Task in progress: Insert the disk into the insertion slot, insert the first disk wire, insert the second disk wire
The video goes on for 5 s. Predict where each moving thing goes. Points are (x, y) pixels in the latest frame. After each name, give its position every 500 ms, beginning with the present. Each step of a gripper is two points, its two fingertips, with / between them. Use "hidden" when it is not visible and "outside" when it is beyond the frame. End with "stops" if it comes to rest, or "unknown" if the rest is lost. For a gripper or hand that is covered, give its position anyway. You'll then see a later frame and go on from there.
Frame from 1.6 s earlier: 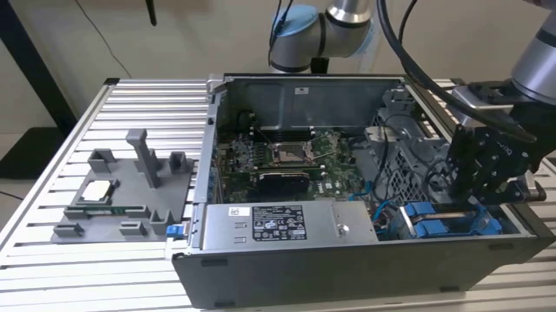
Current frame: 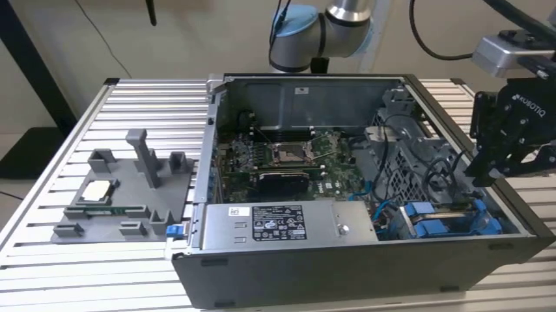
gripper: (474, 174)/(481, 184) (476, 171)/(484, 180) (478, 170)/(486, 180) (484, 170)/(492, 179) (489, 169)/(497, 178) (489, 167)/(498, 176) (484, 159)/(492, 168) (480, 153)/(487, 161) (480, 152)/(488, 160) (482, 154)/(489, 162) (480, 156)/(487, 165)

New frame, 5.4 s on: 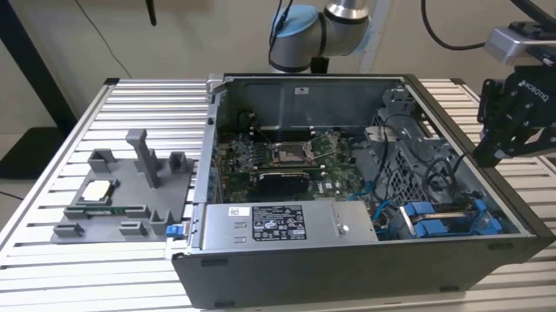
black disk wire: (453, 167) (453, 167) (453, 167) (453, 168) (453, 168) (453, 168) (448, 169) (443, 170) (438, 171) (433, 172) (431, 172)
gripper: (479, 157)/(486, 166) (479, 157)/(486, 165) (481, 160)/(484, 163) (481, 160)/(484, 163) (483, 161)/(485, 164) (483, 161)/(485, 164) (473, 161)/(476, 164) (464, 160)/(467, 163) (457, 159)/(459, 162) (448, 160)/(451, 164) (445, 161)/(447, 164)

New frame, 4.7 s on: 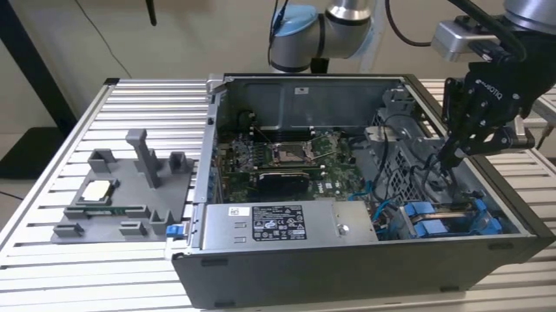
gripper: (446, 161)/(448, 164) (445, 161)/(447, 164) (445, 161)/(447, 164) (444, 162)/(446, 165) (443, 164)/(445, 167) (442, 168)/(445, 171) (444, 175)/(446, 178) (444, 180)/(447, 184) (447, 187)/(449, 190) (450, 195)/(452, 199) (448, 195)/(450, 199)

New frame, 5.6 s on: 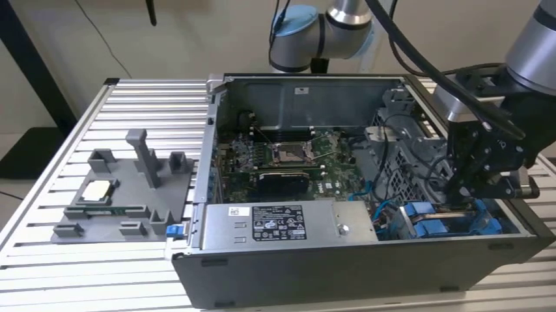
gripper: (452, 194)/(454, 198) (453, 194)/(455, 198) (452, 195)/(455, 199) (451, 196)/(454, 200) (450, 196)/(452, 200) (449, 196)/(451, 200) (447, 199)/(449, 203) (447, 195)/(452, 203) (451, 189)/(456, 198) (455, 184)/(460, 193) (458, 180)/(464, 188)

